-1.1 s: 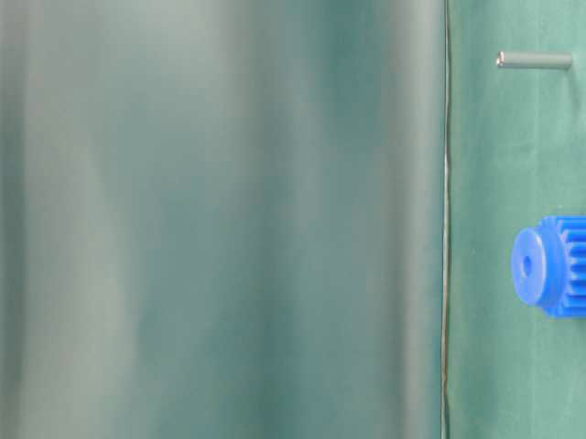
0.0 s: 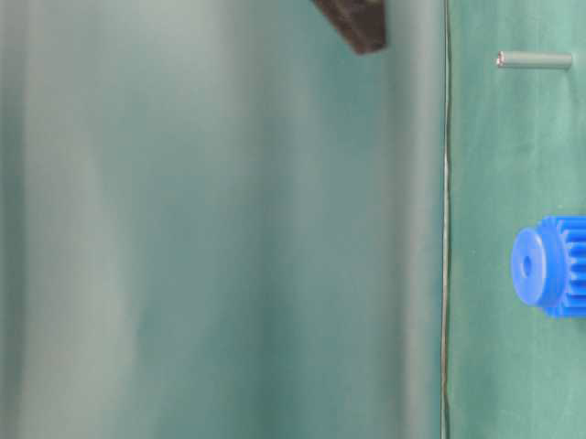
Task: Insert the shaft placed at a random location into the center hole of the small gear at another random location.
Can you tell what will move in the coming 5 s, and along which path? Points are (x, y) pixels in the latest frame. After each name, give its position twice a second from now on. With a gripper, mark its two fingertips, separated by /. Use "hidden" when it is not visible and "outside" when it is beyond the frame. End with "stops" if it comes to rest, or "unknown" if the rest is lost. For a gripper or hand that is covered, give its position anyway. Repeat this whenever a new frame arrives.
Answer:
silver metal shaft: (535, 60) (535, 60) (535, 60) (530, 63) (500, 93) (471, 123) (450, 163) (464, 242) (477, 271) (491, 270) (489, 268)
black robot gripper: (377, 48)/(364, 51) (502, 73)/(475, 69) (511, 81)/(494, 77) (504, 84)/(495, 83) (474, 114)/(466, 112) (444, 144)/(438, 142) (423, 184)/(417, 181) (436, 266)/(431, 261) (448, 295)/(443, 290) (462, 294)/(455, 289) (459, 292)/(453, 287)

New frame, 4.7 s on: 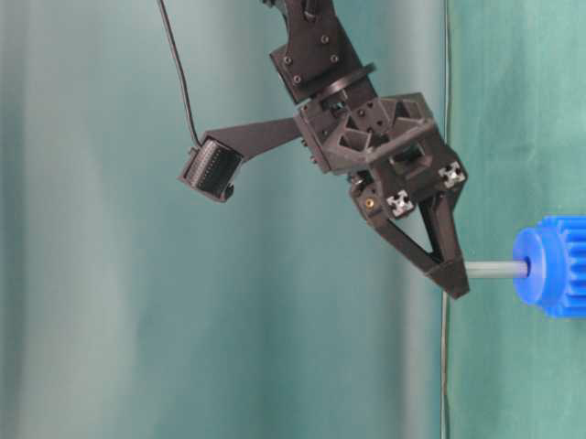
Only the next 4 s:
silver metal shaft: (492, 270) (488, 267) (509, 267) (542, 265) (550, 265) stops
black robot gripper: (462, 294)/(456, 289) (458, 291)/(451, 286) (480, 292)/(473, 287) (514, 289)/(507, 285) (521, 291)/(514, 286) (535, 301)/(506, 279) (444, 306)/(418, 282) (426, 270)/(405, 250) (395, 179)/(379, 172)

